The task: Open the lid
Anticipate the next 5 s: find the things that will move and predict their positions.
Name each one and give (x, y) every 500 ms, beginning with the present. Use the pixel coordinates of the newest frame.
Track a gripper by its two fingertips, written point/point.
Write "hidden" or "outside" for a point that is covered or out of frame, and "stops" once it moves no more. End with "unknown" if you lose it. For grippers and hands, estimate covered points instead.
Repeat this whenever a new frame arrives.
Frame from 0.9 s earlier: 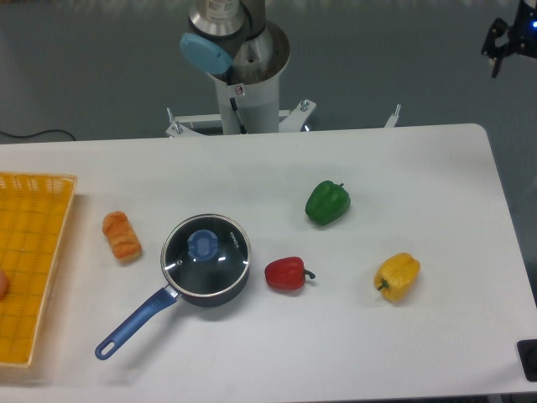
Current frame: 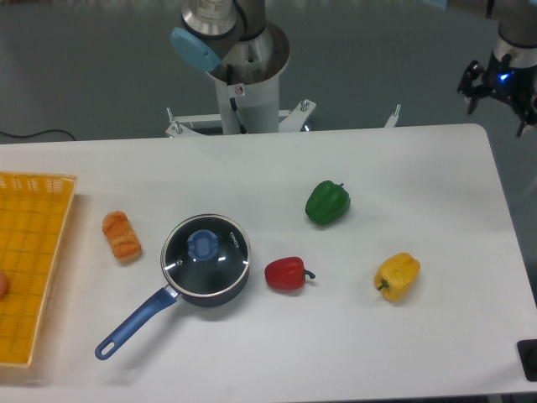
gripper: (522, 132)/(475, 112) (507, 135)/(460, 119) (496, 146)/(446, 135) (454, 182)/(402, 180) (378, 207)/(331, 214) (345, 223)/(297, 232) (288, 236)/(239, 244) (254, 247)/(207, 257) (237, 247)/(190, 255) (230, 246)/(184, 253) (227, 246)/(182, 252)

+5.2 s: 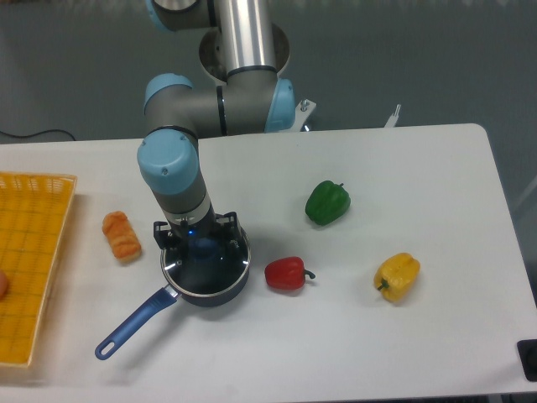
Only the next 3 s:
glass lid with blue knob: (206, 255) (206, 255) (207, 256) (210, 255) (223, 248) (258, 241) (300, 230)
gripper: (226, 245)/(184, 250) (223, 246)/(188, 250) (219, 248)/(193, 252) (220, 247)/(195, 249) (230, 239)/(205, 238) (268, 238)/(243, 232) (313, 224)/(288, 216)

